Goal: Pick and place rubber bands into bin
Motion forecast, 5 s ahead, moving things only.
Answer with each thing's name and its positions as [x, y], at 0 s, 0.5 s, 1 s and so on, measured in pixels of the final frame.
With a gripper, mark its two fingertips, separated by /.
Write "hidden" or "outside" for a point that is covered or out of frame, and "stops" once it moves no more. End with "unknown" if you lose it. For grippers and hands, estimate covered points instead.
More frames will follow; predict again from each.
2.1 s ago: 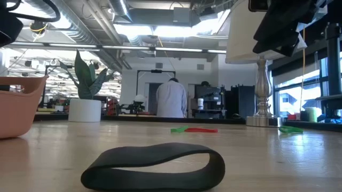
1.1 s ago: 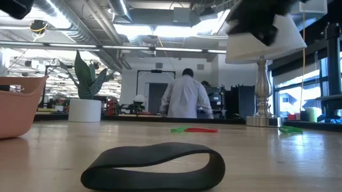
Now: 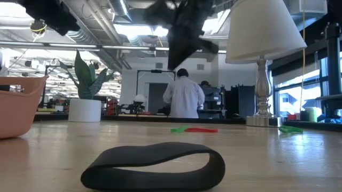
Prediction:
green rubber band: [179, 130] [179, 130] [179, 130] [180, 127] [173, 105] [132, 43] [118, 29] [114, 28] [109, 25] [104, 27] [72, 24]
robot's left gripper: [78, 29]/[78, 29] [78, 32]/[78, 32] [78, 32]/[78, 32] [78, 32]/[78, 32] [84, 33]/[84, 32] [106, 21]/[100, 8] [114, 23]/[110, 11] [113, 19]/[112, 18] [111, 19]/[111, 19] [104, 25]/[104, 25] [91, 22]/[91, 22]
robot's right gripper: [169, 69]/[170, 70] [170, 105]/[179, 106] [178, 125]/[189, 124] [185, 128]/[185, 128] [184, 101]/[184, 101] [130, 43]/[130, 43] [111, 14]/[111, 15] [110, 13]/[110, 13] [114, 19]/[116, 21] [150, 25]/[153, 29] [232, 31]/[232, 33]

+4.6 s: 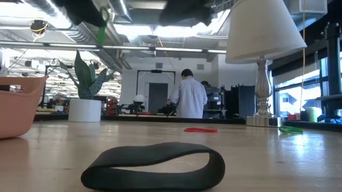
green rubber band: [103, 28] [64, 23] hidden hidden hidden hidden hidden hidden hidden hidden hidden
robot's left gripper: [105, 27]/[105, 27] [79, 22]/[79, 22] outside outside outside [21, 48]/[17, 47] [65, 43]/[65, 43] [77, 19]/[77, 18] [102, 18]/[102, 18] [126, 11]/[126, 10] outside
robot's right gripper: [157, 24]/[159, 27] [248, 36]/[248, 38] [259, 38]/[258, 40] [258, 36]/[257, 39] [259, 38]/[259, 39] outside outside outside outside outside outside

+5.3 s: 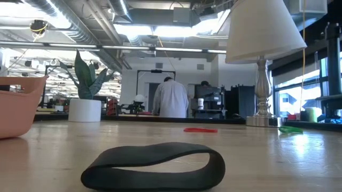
yellow rubber band: hidden hidden hidden hidden hidden hidden [148, 11] [147, 10] [145, 10] [143, 10] [89, 24]

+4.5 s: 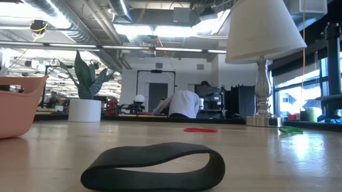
yellow rubber band: [143, 10] [89, 24] [35, 39] hidden hidden hidden hidden hidden hidden hidden hidden
robot's left gripper: outside outside outside outside outside outside [11, 37]/[10, 37] [92, 43]/[92, 43] [92, 56]/[92, 56] [98, 55]/[98, 55] [98, 55]/[98, 55]
robot's right gripper: outside outside [262, 12]/[261, 17] [273, 24]/[272, 30] [274, 23]/[272, 29] [275, 23]/[273, 28] [258, 22]/[257, 27] [218, 25]/[218, 26] [236, 86]/[237, 86] [196, 115]/[204, 115] [198, 134]/[209, 133]

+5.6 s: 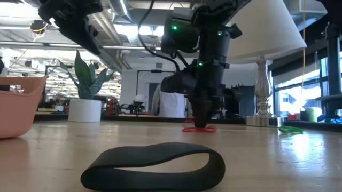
robot's left gripper: [99, 54]/[99, 54] [74, 49]/[74, 49] [72, 39]/[72, 39] [65, 44]/[65, 44] [63, 44]/[62, 44] [61, 43]/[61, 43] [59, 43]/[59, 43] [66, 48]/[66, 48] [105, 40]/[105, 40] [136, 40]/[136, 40] [149, 41]/[149, 41]
robot's right gripper: [198, 135]/[199, 135] [138, 73]/[138, 73] outside outside outside [9, 36]/[29, 52] [79, 52]/[79, 52] [137, 88]/[137, 88] [239, 71]/[239, 71] [278, 73]/[278, 74] [293, 85]/[292, 86]

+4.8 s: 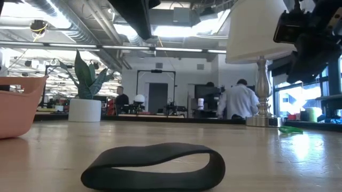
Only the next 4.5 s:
robot's left gripper: [146, 40]/[146, 40] [159, 33]/[159, 32] [207, 20]/outside [201, 167]/[217, 182] [131, 176]/[130, 177] outside outside outside outside [47, 18]/[42, 11]
robot's right gripper: [288, 81]/[287, 82] [299, 84]/[298, 85] [320, 97]/[319, 97] [332, 101]/[331, 102] [330, 101]/[329, 101] [312, 85]/[311, 85] [278, 73]/[278, 73] [268, 73]/[268, 74] [269, 73]/[269, 74] [267, 86]/[267, 87]

